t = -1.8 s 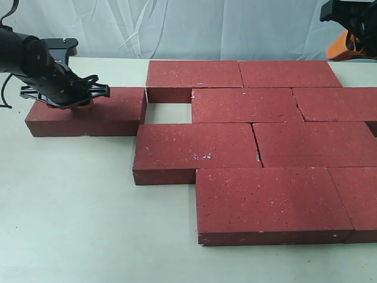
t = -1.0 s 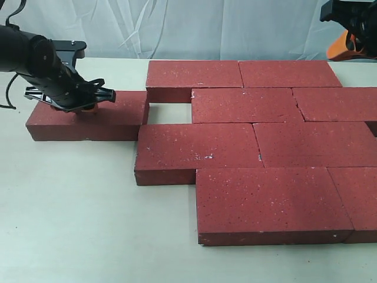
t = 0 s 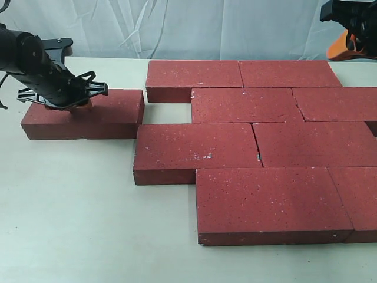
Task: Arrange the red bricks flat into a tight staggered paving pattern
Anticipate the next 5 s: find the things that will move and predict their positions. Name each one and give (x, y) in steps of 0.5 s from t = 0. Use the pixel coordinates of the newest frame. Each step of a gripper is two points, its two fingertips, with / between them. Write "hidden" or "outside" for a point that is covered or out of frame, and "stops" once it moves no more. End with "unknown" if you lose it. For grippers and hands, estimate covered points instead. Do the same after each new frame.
red brick: (84, 113) (104, 113) (110, 114) (111, 115) (111, 116) (111, 116) (111, 116) (120, 114) (130, 114) (133, 114) (135, 114)
robot's left gripper: (74, 109)/(92, 107) (96, 110)/(114, 109) (103, 110)/(121, 108) (87, 83)/(107, 82) (26, 81)/(31, 81) (29, 102)/(29, 102) (47, 116)/(47, 116) (65, 108)/(65, 108) (76, 104)/(77, 104) (90, 104)/(90, 104) (90, 105)/(90, 105)

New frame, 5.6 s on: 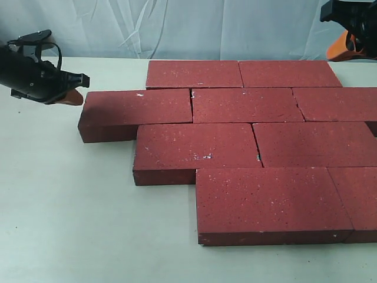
robot's left gripper: (80, 100)/(80, 100) (84, 117)/(85, 117) (85, 114)/(86, 114) (83, 118)/(83, 118) (79, 119)/(79, 119) (77, 106)/(77, 106) (82, 102)/(82, 102) (84, 97)/(84, 97) (74, 95)/(75, 95) (77, 89)/(77, 89) (65, 93)/(66, 93)

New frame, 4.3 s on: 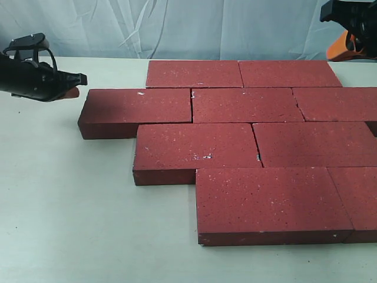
robot's left gripper: (76, 94)/(76, 94) (72, 96)/(73, 96) (52, 83)/(52, 83) (16, 74)/(16, 74) outside outside outside stops
robot's right gripper: (329, 56)/(329, 56) (329, 56)/(329, 56) (332, 65)/(332, 65) (341, 90)/(341, 90) (354, 104)/(354, 104) outside outside outside outside outside outside

